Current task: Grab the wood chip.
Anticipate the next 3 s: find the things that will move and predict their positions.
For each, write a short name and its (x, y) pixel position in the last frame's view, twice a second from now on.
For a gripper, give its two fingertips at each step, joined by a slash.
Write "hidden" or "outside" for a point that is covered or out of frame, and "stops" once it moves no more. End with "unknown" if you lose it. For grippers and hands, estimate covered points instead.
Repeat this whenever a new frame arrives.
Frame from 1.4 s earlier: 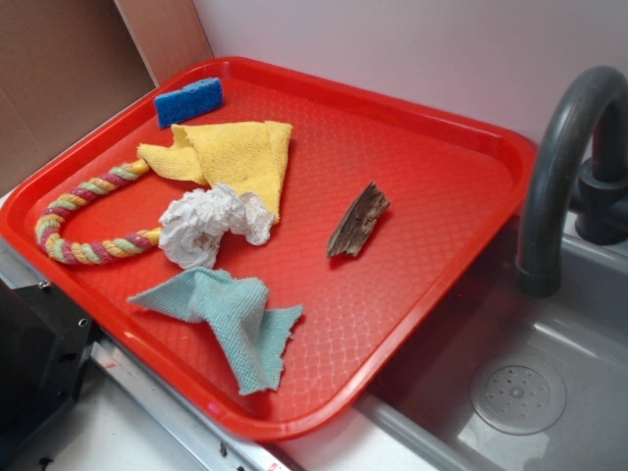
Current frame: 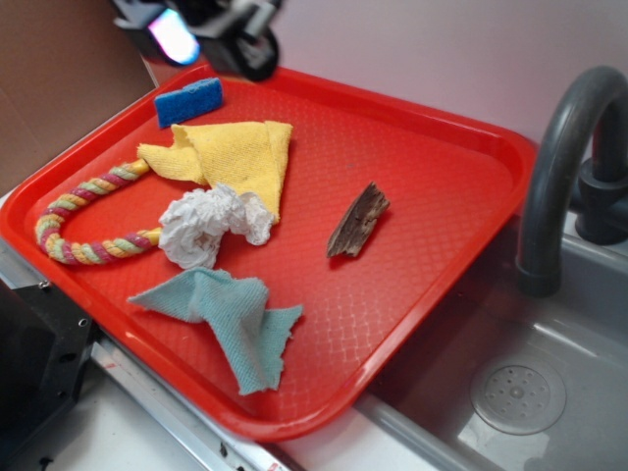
brown wood chip: (358, 221) (358, 221) (358, 221) (357, 221) (356, 220) (343, 209) (246, 88)
robot's right gripper: (204, 59)/(267, 68) (301, 137)/(366, 153) (333, 179)/(392, 201) (348, 213)/(403, 244) (366, 223)/(412, 255) (361, 222)/(395, 244) (287, 71)/(319, 80)

